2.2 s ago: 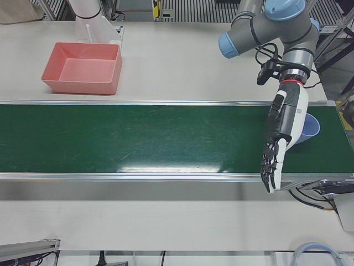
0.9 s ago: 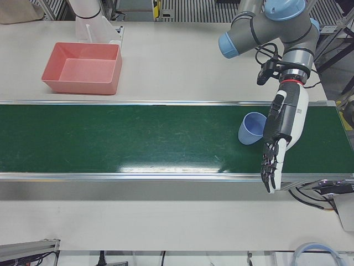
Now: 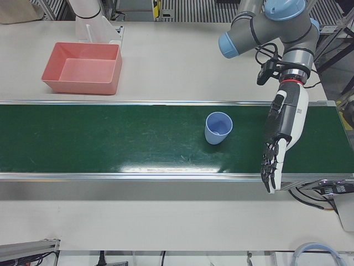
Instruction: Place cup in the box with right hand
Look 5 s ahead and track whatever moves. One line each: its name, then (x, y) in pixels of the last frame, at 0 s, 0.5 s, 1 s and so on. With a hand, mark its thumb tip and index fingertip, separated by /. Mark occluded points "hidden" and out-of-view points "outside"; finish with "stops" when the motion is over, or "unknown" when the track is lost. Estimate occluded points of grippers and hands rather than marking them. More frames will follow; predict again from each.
blue plastic cup: (218, 128) (199, 128) (179, 127) (158, 127) (138, 127) (120, 127) (101, 127) (82, 127) (63, 127) (44, 127) (27, 127)

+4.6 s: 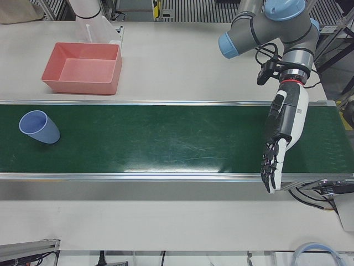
blue plastic cup: (39, 127) (22, 127) (7, 126) hidden hidden hidden hidden hidden hidden hidden hidden

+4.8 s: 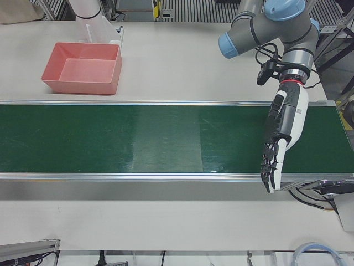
blue plastic cup: hidden hidden hidden (19, 50) (38, 47) (48, 44) (51, 48) (65, 58) (74, 65) stops
left robot hand: outside outside outside (10, 44)/(38, 54) (29, 40)/(55, 50) (39, 32)/(67, 50) (31, 20)/(66, 55) (23, 17)/(64, 53) (11, 16)/(45, 53) (0, 18)/(16, 54) outside

